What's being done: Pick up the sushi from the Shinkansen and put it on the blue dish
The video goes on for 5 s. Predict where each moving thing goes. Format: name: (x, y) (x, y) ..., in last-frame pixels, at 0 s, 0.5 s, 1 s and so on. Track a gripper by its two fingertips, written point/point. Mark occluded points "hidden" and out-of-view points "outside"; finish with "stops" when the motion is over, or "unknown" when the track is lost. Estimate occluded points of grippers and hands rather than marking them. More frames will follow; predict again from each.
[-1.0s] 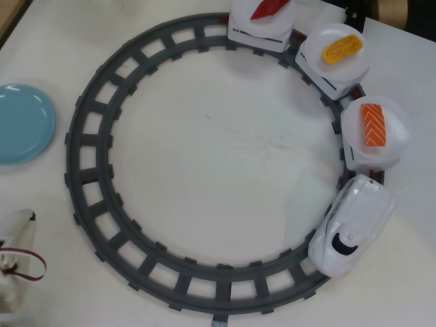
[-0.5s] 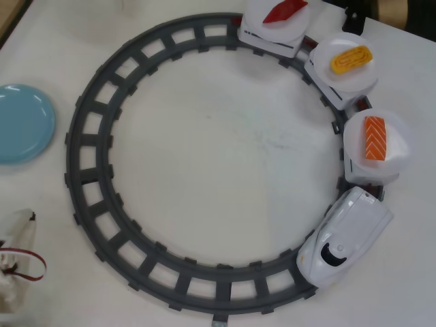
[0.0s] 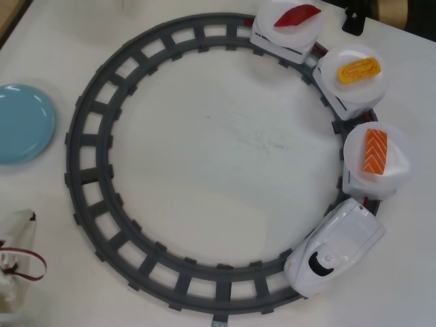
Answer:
orange salmon sushi: (375, 151) (374, 165) (371, 177) (367, 190) (362, 203) (355, 214) (346, 225) (338, 236) (327, 245) (317, 253) (306, 261)
yellow egg sushi: (359, 70) (366, 82) (372, 93) (376, 106) (379, 119) (381, 133) (381, 147) (381, 161) (379, 174) (375, 188) (371, 201)
red tuna sushi: (298, 16) (309, 22) (320, 29) (330, 37) (341, 46) (350, 56) (358, 67) (366, 78) (371, 91) (376, 103) (381, 117)
white Shinkansen toy train: (334, 248) (324, 258) (312, 266) (299, 272) (284, 278) (269, 282) (253, 285) (236, 287) (221, 286) (206, 285) (191, 282)
white robot gripper: (31, 212)/(33, 218) (31, 212)/(33, 218) (39, 213)/(41, 219) (63, 205)/(63, 212) (110, 221)/(112, 229) (154, 238)/(157, 247) (195, 255)/(199, 265) (236, 272)/(241, 284) (260, 269)/(266, 290) (279, 262)/(286, 294) (294, 255)/(302, 294)

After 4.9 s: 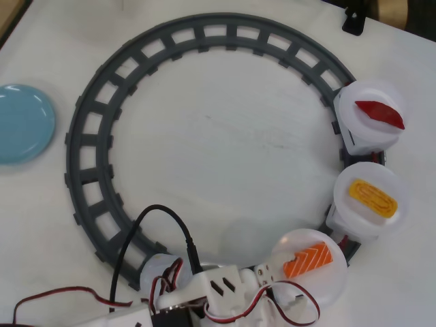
orange salmon sushi: (308, 260) (296, 265) (282, 270) (273, 261) (184, 186) (67, 115) (25, 119) (0, 128) (1, 137) (2, 145) (2, 143)
yellow egg sushi: (373, 198) (366, 211) (359, 223) (350, 235) (339, 246) (327, 256) (314, 265) (300, 272) (285, 278) (270, 283) (253, 285)
red tuna sushi: (380, 114) (383, 129) (384, 142) (385, 156) (384, 171) (381, 185) (377, 199) (371, 213) (363, 225) (355, 236) (344, 249)
white Shinkansen toy train: (193, 283) (179, 278) (165, 273) (152, 267) (140, 259) (128, 250) (119, 240) (110, 229) (102, 217) (96, 205) (91, 191)
white robot gripper: (294, 256)/(302, 296) (295, 250)/(301, 286) (284, 252)/(287, 286) (272, 247)/(275, 273) (180, 173)/(184, 197) (62, 103)/(68, 127) (21, 109)/(27, 131) (0, 117)/(2, 138) outside outside outside

